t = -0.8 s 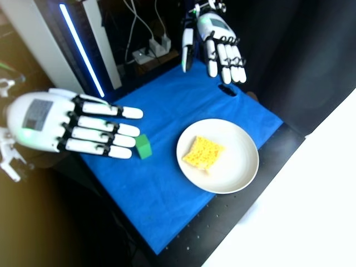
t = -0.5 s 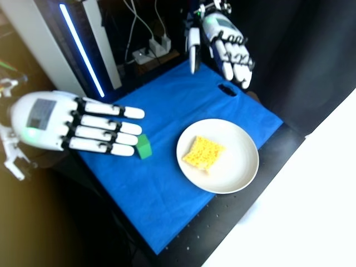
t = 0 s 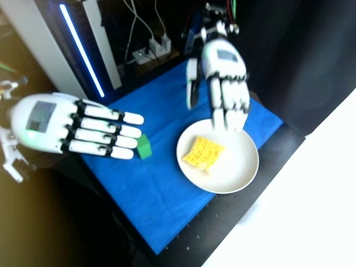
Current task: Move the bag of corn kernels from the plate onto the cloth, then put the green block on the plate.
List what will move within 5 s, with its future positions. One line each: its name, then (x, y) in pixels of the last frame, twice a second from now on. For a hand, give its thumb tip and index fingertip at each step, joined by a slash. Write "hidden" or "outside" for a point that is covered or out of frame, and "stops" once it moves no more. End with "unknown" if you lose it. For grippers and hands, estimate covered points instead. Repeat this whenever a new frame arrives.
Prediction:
yellow bag of corn kernels: (203, 153) (204, 152) (209, 145) (208, 118) (196, 101) (188, 99) stops
white plate: (217, 156) (217, 154) (216, 150) stops
left robot hand: (108, 110)/(142, 120) (109, 111)/(143, 121) (109, 112)/(143, 122) (109, 114)/(142, 124) (108, 115)/(141, 126) (113, 117)/(146, 130) (122, 123)/(156, 136) (132, 132)/(164, 142) (163, 123)/(185, 128) (190, 117)/(205, 118) (203, 125)/(223, 128)
right robot hand: (190, 108)/(219, 130) (194, 129)/(216, 157) (204, 134)/(213, 164) (203, 112)/(206, 132) (188, 87)/(198, 103) (179, 74)/(201, 88) (185, 67)/(218, 77) (190, 62)/(233, 67) (192, 63)/(234, 67) (193, 63)/(234, 67) (196, 64)/(236, 68)

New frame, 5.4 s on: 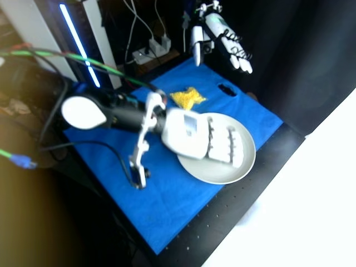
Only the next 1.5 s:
left robot hand: (214, 131)/(237, 135) (166, 115)/(197, 123) (109, 105)/(146, 116) (85, 79)/(121, 82)
right robot hand: (197, 65)/(237, 68) (199, 61)/(240, 61) (201, 57)/(242, 54) (205, 41)/(251, 31)

